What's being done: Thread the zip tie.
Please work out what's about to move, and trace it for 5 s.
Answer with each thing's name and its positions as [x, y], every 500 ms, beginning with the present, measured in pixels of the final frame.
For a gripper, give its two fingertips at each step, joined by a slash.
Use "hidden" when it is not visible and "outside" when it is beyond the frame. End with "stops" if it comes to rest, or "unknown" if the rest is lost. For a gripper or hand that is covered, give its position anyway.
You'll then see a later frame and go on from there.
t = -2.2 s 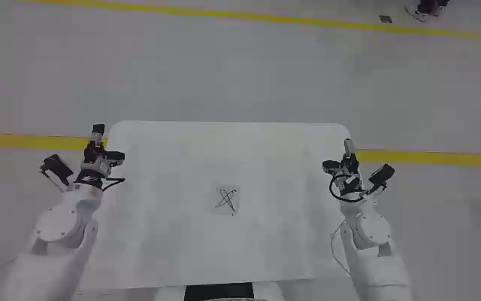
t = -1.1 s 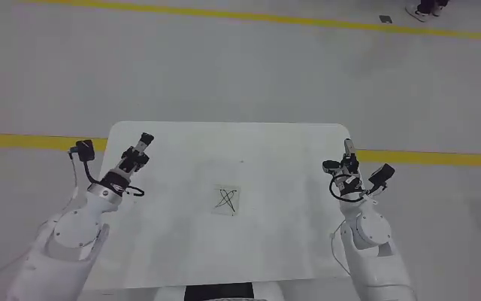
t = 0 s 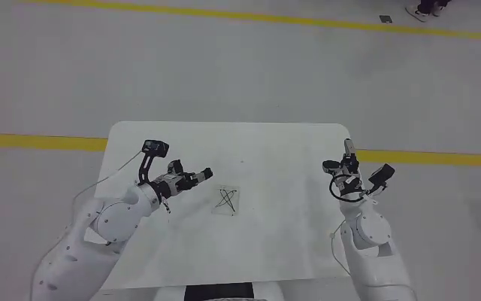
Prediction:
left gripper: [210, 172]/[178, 163] [218, 178]/[191, 172] [225, 184]/[204, 182] [231, 190]/[212, 190] [234, 196]/[216, 193] [238, 202]/[219, 197] [241, 202]/[222, 198] [240, 203]/[223, 197] [243, 204]/[225, 199] [238, 205]/[224, 199] [234, 206]/[223, 199]

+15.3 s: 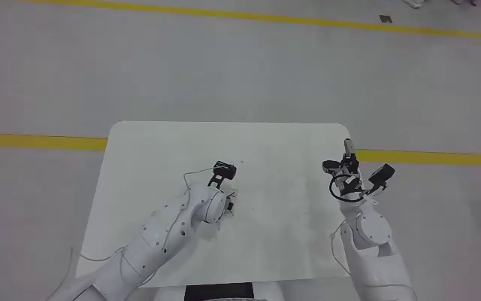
left gripper: [232, 205]/[226, 201] [232, 205]/[226, 201] [231, 206]/[225, 201] [230, 206]/[225, 201] [230, 206]/[225, 202] [229, 207]/[225, 202] [228, 208]/[224, 203] [225, 210]/[221, 203] [219, 211]/[218, 203] [214, 210]/[213, 207] [219, 211]/[217, 208]

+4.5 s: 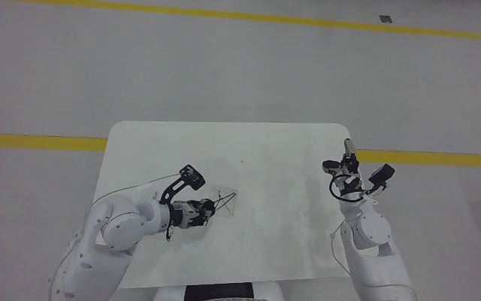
black zip tie: [213, 208] [218, 211] [206, 208] [194, 204] [186, 199] [182, 194] [179, 188] [177, 186] [177, 186] [183, 194] [185, 197]
left gripper: [214, 210]/[213, 207] [219, 211]/[217, 208] [207, 207]/[206, 206] [196, 203]/[194, 203] [187, 198]/[186, 200] [184, 192]/[183, 194] [180, 187]/[179, 189] [179, 184]/[178, 187] [179, 184]/[178, 187] [184, 193]/[183, 194] [186, 196]/[185, 198]
right gripper: [348, 140]/[325, 166] [348, 140]/[325, 166] [348, 140]/[325, 166] [348, 140]/[325, 166] [342, 140]/[320, 165] [325, 140]/[308, 165] [309, 140]/[296, 164] [266, 138]/[267, 159] [252, 136]/[256, 156] [231, 149]/[233, 169] [221, 157]/[219, 179]

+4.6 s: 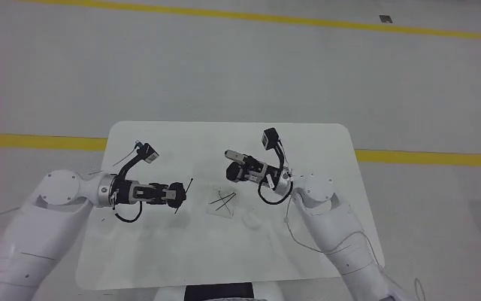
black zip tie: [184, 196] [186, 197] [187, 198] [188, 199] [188, 199] [188, 199] [188, 199] [189, 197] [193, 193] [198, 185] [204, 167]
left gripper: [185, 195]/[184, 196] [187, 196]/[186, 198] [188, 197]/[187, 199] [189, 198]/[187, 199] [189, 198]/[187, 199] [189, 198]/[187, 199] [189, 198]/[187, 199] [189, 198]/[187, 199] [187, 197]/[187, 199] [182, 189]/[185, 194] [181, 162]/[190, 177]
right gripper: [226, 153]/[228, 172] [220, 157]/[216, 181] [214, 161]/[207, 187] [205, 167]/[201, 188] [198, 176]/[197, 186] [196, 180]/[196, 183] [196, 180]/[196, 183] [197, 180]/[198, 182] [201, 176]/[202, 178] [208, 170]/[209, 172] [217, 155]/[217, 158]

